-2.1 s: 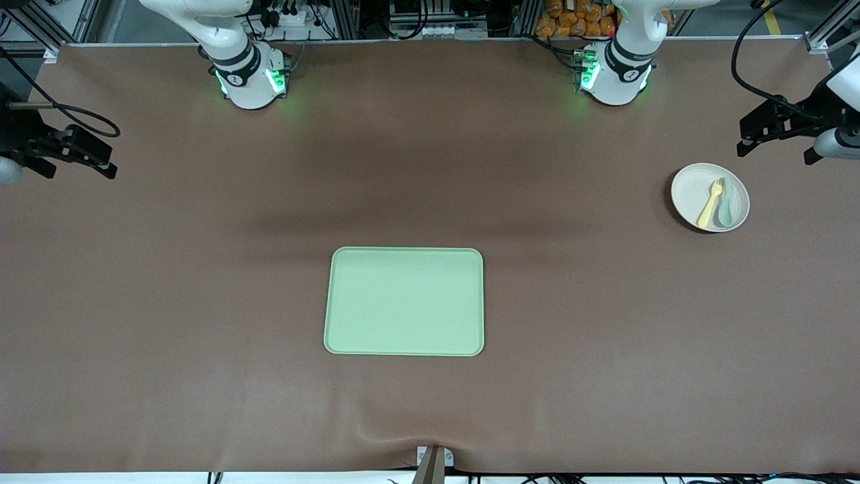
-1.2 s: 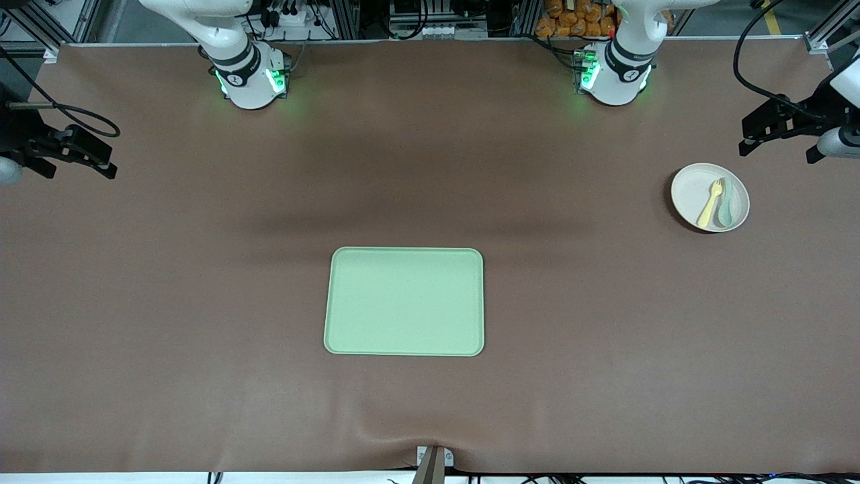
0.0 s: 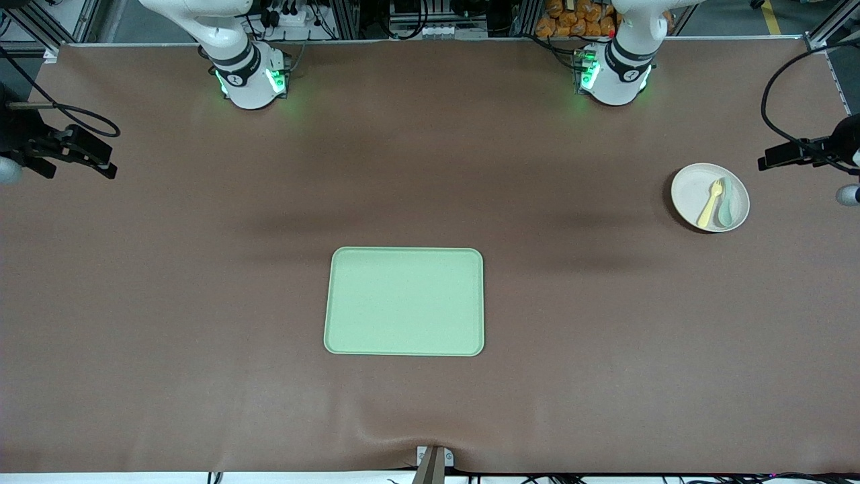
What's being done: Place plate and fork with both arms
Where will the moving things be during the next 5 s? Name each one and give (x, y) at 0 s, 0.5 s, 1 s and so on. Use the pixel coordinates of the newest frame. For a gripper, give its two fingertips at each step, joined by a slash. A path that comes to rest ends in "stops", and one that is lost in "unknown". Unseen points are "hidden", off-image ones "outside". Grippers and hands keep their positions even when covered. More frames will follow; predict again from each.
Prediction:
round beige plate: (709, 198) (709, 198) (709, 198) (709, 198) (709, 198) (709, 198) (709, 198) (709, 198) (710, 198) (711, 200) (709, 225)
yellow fork: (711, 203) (711, 203) (711, 203) (711, 203) (711, 203) (711, 203) (711, 203) (711, 203) (711, 203) (711, 206) (709, 227)
pale green spoon: (726, 203) (726, 203) (726, 203) (726, 203) (726, 203) (726, 203) (726, 203) (726, 203) (726, 203) (728, 206) (730, 226)
robot's left gripper: (762, 166)/(812, 162) (765, 187)/(812, 182) (768, 196)/(810, 194) (774, 199)/(812, 200) (758, 192)/(791, 196) (750, 195)/(781, 200) (741, 200)/(771, 206) (737, 201)/(766, 208) (737, 202)/(759, 208) (742, 209)/(745, 210) (750, 229)/(751, 230)

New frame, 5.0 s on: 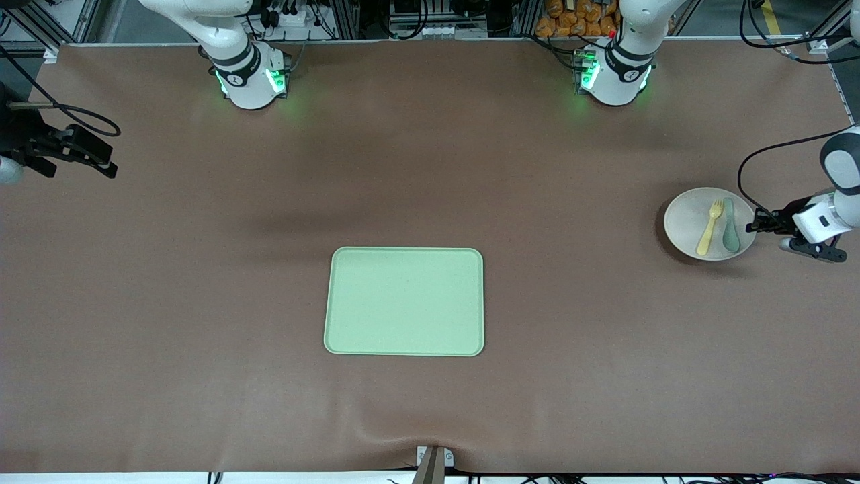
round beige plate: (709, 225) (698, 262) (607, 304) (480, 307) (423, 296) stops
yellow fork: (709, 227) (688, 263) (597, 303) (472, 306) (416, 296) stops
pale green spoon: (730, 226) (720, 261) (631, 300) (502, 303) (443, 293) stops
robot's left gripper: (750, 229)/(751, 230) (749, 258)/(751, 259) (652, 300)/(653, 300) (497, 301)/(499, 301) (455, 289)/(457, 289) (458, 290)/(462, 290) (450, 303)/(479, 303) (518, 330)/(560, 327) (639, 331)/(682, 319) (680, 273)/(727, 259) (724, 205)/(776, 193)
robot's right gripper: (57, 173)/(113, 173) (57, 173)/(113, 173) (55, 172)/(112, 173) (57, 172)/(114, 172) (59, 172)/(115, 172) (69, 175)/(125, 174) (95, 180)/(148, 176) (194, 239)/(241, 233) (282, 281)/(326, 282) (349, 304)/(387, 307) (377, 301)/(407, 303)

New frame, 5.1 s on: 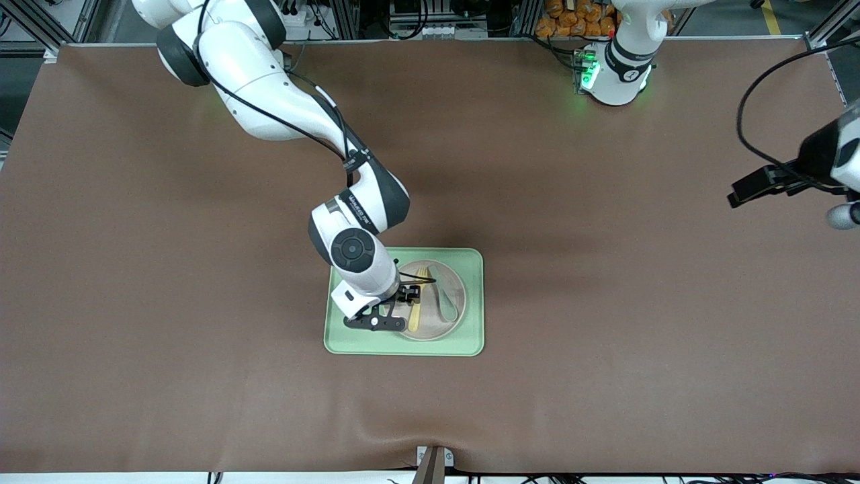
yellow fork: (418, 298) (418, 298) (418, 298) (418, 299) (415, 299) (413, 300) (401, 308) (355, 324) (351, 316) stops
robot's left gripper: (735, 202)/(786, 190) (741, 192)/(792, 187) (735, 189)/(789, 188) (729, 172)/(784, 175) (737, 158)/(795, 162) (740, 155)/(798, 159) (737, 150)/(796, 154) (746, 151)/(803, 154) (719, 147)/(777, 154) (726, 148)/(788, 154) (729, 148)/(791, 155)
robot's right gripper: (380, 300)/(409, 302) (395, 294)/(420, 295) (406, 286)/(429, 287) (408, 285)/(428, 286) (410, 284)/(422, 285) (407, 285)/(417, 285) (397, 293)/(408, 294) (350, 308)/(361, 309) (346, 298)/(357, 299) (342, 295)/(365, 296) (300, 301)/(338, 306)

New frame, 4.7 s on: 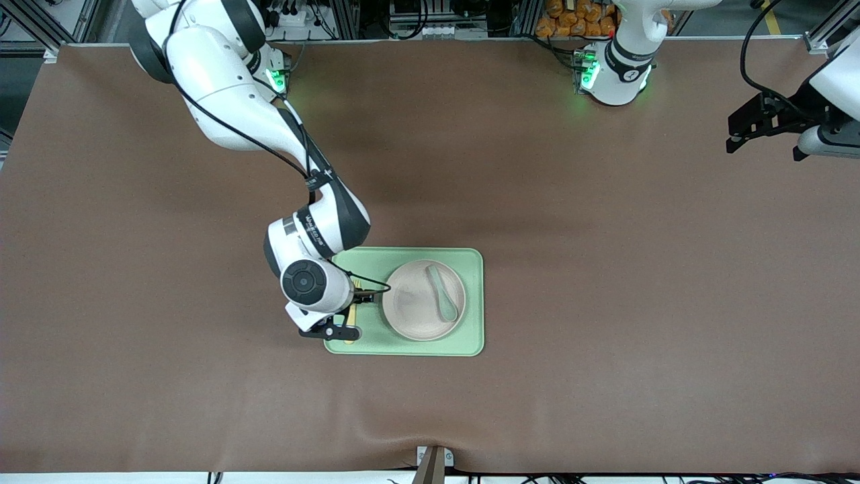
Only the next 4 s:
robot's right gripper: (333, 296)/(365, 298) (270, 305)/(311, 313) (166, 275)/(213, 282) (102, 227)/(150, 233) (79, 174)/(130, 179) (74, 176)/(126, 181) (67, 180)/(121, 183) (52, 183)/(106, 186) (58, 182)/(112, 183)

